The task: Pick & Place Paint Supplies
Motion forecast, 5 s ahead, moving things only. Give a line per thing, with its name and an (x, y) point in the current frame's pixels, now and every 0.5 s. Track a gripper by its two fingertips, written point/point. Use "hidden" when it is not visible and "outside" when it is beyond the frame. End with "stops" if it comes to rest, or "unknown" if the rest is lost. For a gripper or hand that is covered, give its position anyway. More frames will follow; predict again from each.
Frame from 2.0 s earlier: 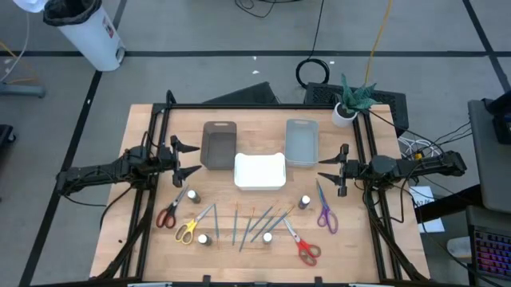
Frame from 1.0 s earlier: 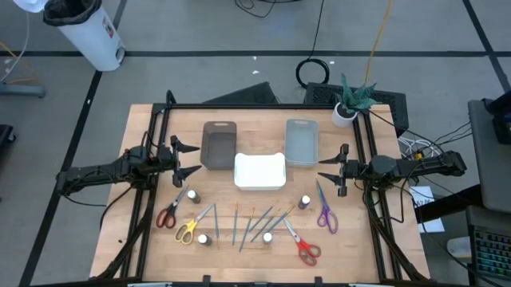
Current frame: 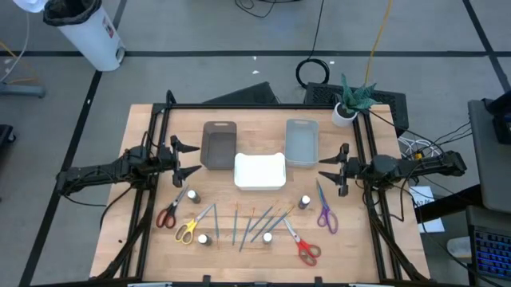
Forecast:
purple-handled scissors: (326, 210) (326, 210) (326, 210) (326, 210) (326, 210) (326, 209) (329, 205) (329, 189) (317, 169) (310, 156) (303, 143)
robot's right gripper: (317, 173)/(318, 163) (331, 161)/(328, 153) (318, 192)/(314, 177) (339, 207)/(349, 201) (335, 219)/(343, 213) (335, 217)/(340, 214) (341, 212)/(341, 212) (342, 199)/(342, 199) (314, 167)/(314, 167) (311, 139)/(311, 138) (309, 148)/(310, 148)

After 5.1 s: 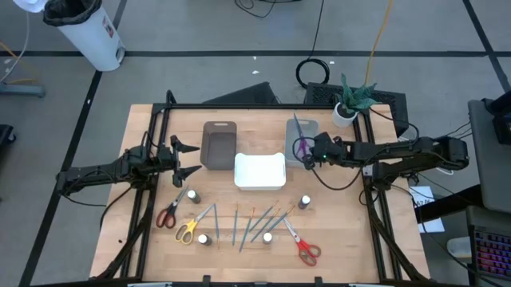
robot's right gripper: (310, 149)/(310, 149) (307, 150)/(311, 147) (290, 153)/(293, 148) (292, 192)/(291, 184) (323, 255)/(312, 243) (295, 283)/(289, 265) (305, 269)/(305, 255) (307, 269)/(307, 256) (310, 269)/(311, 256) (312, 260)/(315, 249) (314, 252)/(315, 248)

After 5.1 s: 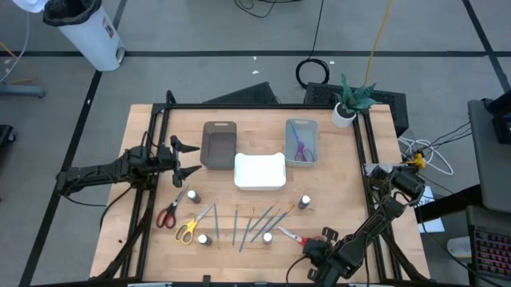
red-handled scissors: (306, 242) (304, 235) (289, 224) (294, 179) (305, 136) (305, 133) (300, 142) (300, 145) stops
robot's right gripper: (314, 251)/(315, 248) (311, 248)/(311, 247) (290, 240)/(291, 239) (284, 196)/(284, 196) (293, 148)/(294, 147) (300, 144)/(300, 144) (297, 154)/(298, 154) (297, 156)/(298, 155) (296, 156)/(299, 153) (286, 149)/(290, 143) (295, 165)/(296, 158)

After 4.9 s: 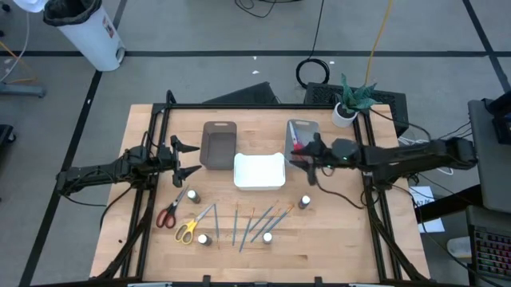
robot's right gripper: (289, 160)/(291, 153) (305, 175)/(305, 169) (315, 180)/(315, 174) (323, 182)/(322, 176) (320, 179)/(319, 174) (314, 184)/(313, 174) (316, 201)/(315, 187) (318, 206)/(318, 192) (313, 206)/(314, 193) (305, 211)/(306, 197) (302, 212)/(303, 199)

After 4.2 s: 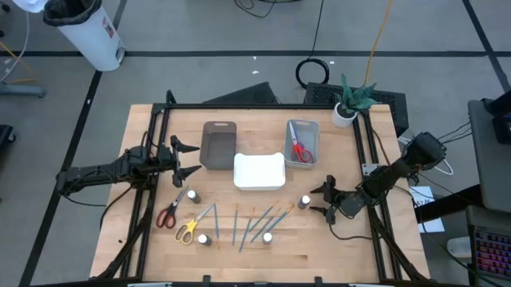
paint bottle with white cap: (304, 203) (304, 202) (303, 201) (303, 201) (303, 201) (303, 201) (304, 203) (307, 190) (296, 185) (286, 181) (282, 179)
robot's left gripper: (200, 149)/(202, 166) (200, 149)/(202, 166) (200, 149)/(202, 166) (200, 149)/(202, 166) (200, 149)/(202, 166) (200, 149)/(202, 166) (200, 149)/(202, 166) (200, 149)/(202, 166) (197, 146)/(196, 163) (201, 138)/(200, 151) (260, 161)/(261, 179)
robot's right gripper: (309, 207)/(310, 193) (303, 213)/(304, 199) (301, 209)/(302, 198) (301, 210)/(302, 197) (300, 209)/(301, 197) (298, 210)/(299, 199) (298, 208)/(298, 202) (296, 197)/(296, 191) (285, 185)/(285, 179) (279, 188)/(278, 182) (277, 190)/(277, 185)

